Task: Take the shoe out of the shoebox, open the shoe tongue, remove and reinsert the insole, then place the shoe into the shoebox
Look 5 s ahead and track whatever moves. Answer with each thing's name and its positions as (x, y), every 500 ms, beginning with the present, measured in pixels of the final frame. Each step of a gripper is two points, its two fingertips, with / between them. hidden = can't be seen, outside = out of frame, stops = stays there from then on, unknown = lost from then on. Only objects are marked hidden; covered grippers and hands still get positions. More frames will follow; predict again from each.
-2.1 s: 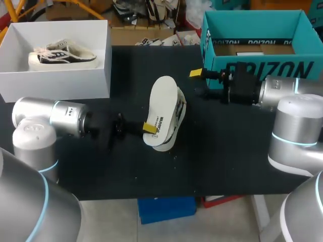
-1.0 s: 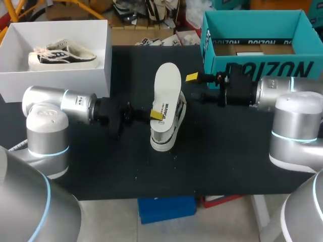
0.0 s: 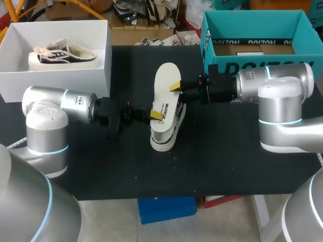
robot's left gripper: (162, 118)/(162, 119) (162, 118)/(162, 119) (160, 116)/(158, 122) (152, 115)/(139, 120) (156, 117)/(137, 114) (159, 115)/(135, 111) (167, 112)/(139, 109) (172, 115)/(143, 113) (175, 113)/(148, 111) (177, 89)/(150, 87) (177, 66)/(151, 65)

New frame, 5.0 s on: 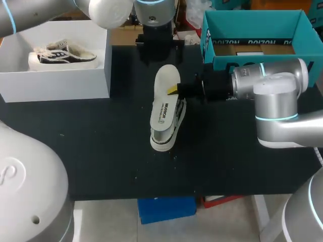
robot's left gripper: (177, 66)/(151, 65) (184, 58)/(159, 58) (185, 60)/(160, 60) (182, 81)/(156, 79) (179, 96)/(151, 95) (177, 107)/(149, 105) (172, 106)/(146, 105) (157, 105)/(137, 106) (155, 104)/(137, 110) (143, 92)/(134, 107) (139, 94)/(136, 110)

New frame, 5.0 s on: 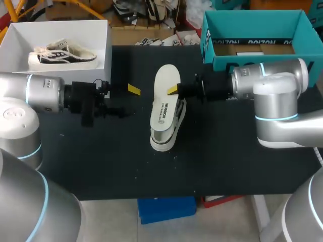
white insole: (166, 97) (166, 97) (166, 97) (166, 97) (166, 97) (164, 98) (153, 111) (138, 136) (135, 146) (141, 142) (148, 139)
robot's left gripper: (139, 94)/(136, 110) (142, 93)/(141, 106) (155, 94)/(154, 103) (163, 96)/(163, 100) (166, 96)/(166, 97) (166, 96)/(166, 97) (155, 108)/(154, 109) (138, 133)/(138, 135) (137, 146)/(136, 147) (145, 146)/(144, 147) (152, 138)/(151, 139)
robot's right gripper: (167, 93)/(167, 94) (167, 93)/(167, 94) (167, 93)/(167, 94) (167, 93)/(167, 94) (167, 93)/(167, 94) (170, 87)/(172, 92) (180, 78)/(190, 96) (191, 92)/(204, 111) (197, 97)/(211, 116) (193, 96)/(207, 116) (195, 96)/(208, 116)

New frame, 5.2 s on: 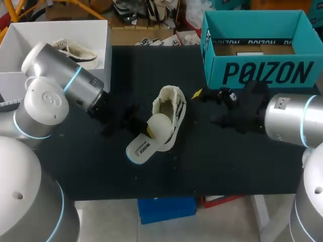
white insole: (150, 138) (155, 133) (159, 128) (161, 125) (162, 123) (163, 123) (162, 124) (162, 123) stops
robot's left gripper: (153, 137)/(152, 138) (156, 131)/(155, 132) (163, 126)/(162, 127) (167, 121)/(166, 121) (171, 118)/(165, 121) (169, 120)/(161, 124) (158, 131)/(156, 132) (158, 130)/(157, 130) (161, 127)/(159, 128) (159, 126)/(157, 127) (158, 129)/(157, 130)

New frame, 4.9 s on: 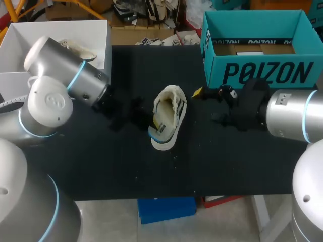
white insole: (162, 121) (162, 121) (162, 120) (161, 123) (160, 125) (160, 125) (160, 125) (157, 127) (159, 125) (162, 127) (161, 129)
robot's left gripper: (159, 129)/(157, 130) (158, 131)/(157, 132) (158, 128)/(157, 130) (159, 128)/(158, 129) (162, 119)/(153, 125) (164, 119)/(159, 122) (162, 121)/(161, 122) (157, 125)/(156, 126) (160, 123)/(159, 124) (164, 123)/(163, 123) (160, 127)/(159, 128)

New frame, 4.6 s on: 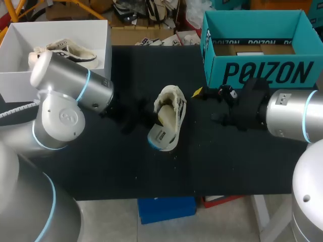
white insole: (163, 128) (161, 129) (161, 128) (161, 127) (160, 126) (162, 123) (164, 122) (164, 121) stops
robot's left gripper: (164, 125)/(163, 125) (161, 127)/(160, 127) (161, 120)/(161, 121) (168, 115)/(161, 121) (170, 115)/(155, 128) (161, 125)/(158, 127) (160, 124)/(159, 124) (161, 122)/(160, 123) (165, 119)/(162, 122) (166, 122)/(159, 128) (162, 127)/(161, 128)

